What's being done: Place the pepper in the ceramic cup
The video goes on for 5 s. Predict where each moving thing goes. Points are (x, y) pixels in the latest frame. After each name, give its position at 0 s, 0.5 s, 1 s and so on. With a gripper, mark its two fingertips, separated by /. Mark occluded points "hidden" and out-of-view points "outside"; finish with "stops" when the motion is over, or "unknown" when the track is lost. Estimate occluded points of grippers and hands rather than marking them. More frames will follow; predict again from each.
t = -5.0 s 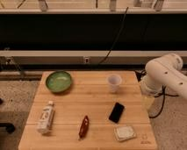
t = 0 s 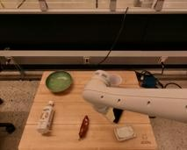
robot's right gripper: (110, 121)/(91, 107) (105, 124)/(86, 111) (102, 128)/(83, 116) (100, 132)/(82, 120) (99, 135)/(81, 124) (98, 138)/(80, 126) (97, 140)/(79, 128) (98, 140)/(80, 128) (98, 141)/(80, 129) stops

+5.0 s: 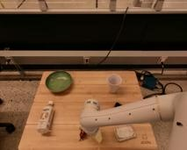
robot's right gripper: (98, 142)/(81, 129) (98, 142)/(81, 130) (98, 142)/(81, 130) (98, 142)/(80, 130) (98, 142)/(80, 130) (98, 142)/(80, 130) (97, 142)/(80, 130) (97, 142)/(80, 130) (97, 142)/(79, 130) (96, 141)/(78, 129) (92, 139)/(79, 131)

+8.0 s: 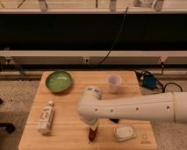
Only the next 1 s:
robot's right gripper: (93, 127)/(82, 119) (96, 136)/(78, 124) (98, 139)/(79, 127)

